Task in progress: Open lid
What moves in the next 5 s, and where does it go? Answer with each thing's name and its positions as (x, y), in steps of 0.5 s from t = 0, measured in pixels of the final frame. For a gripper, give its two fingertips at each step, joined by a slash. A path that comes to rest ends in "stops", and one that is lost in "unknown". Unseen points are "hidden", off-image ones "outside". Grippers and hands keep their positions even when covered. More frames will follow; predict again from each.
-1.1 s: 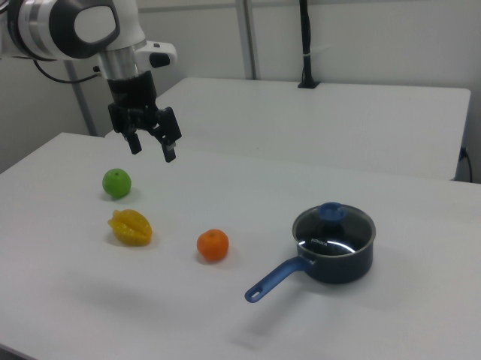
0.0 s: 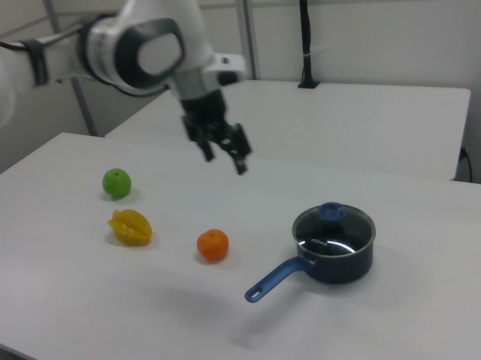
glass lid with blue knob: (334, 229) (334, 229) (334, 229) (334, 229) (334, 229) (326, 226) (284, 210) (241, 195) (204, 195) (189, 206) (192, 211)
gripper: (242, 172)/(213, 161) (321, 197)/(292, 182) (348, 213)/(319, 197) (347, 217)/(318, 202) (345, 222)/(319, 208) (343, 222)/(323, 211) (338, 204)/(317, 193) (270, 170)/(252, 161) (203, 190)/(187, 183) (196, 198)/(181, 192) (198, 199)/(183, 194)

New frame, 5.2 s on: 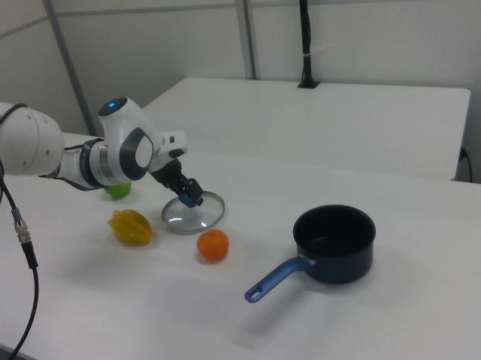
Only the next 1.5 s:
gripper: (199, 202)/(184, 197) (201, 199)/(180, 191) (194, 172)/(172, 164) (169, 158)/(139, 151)

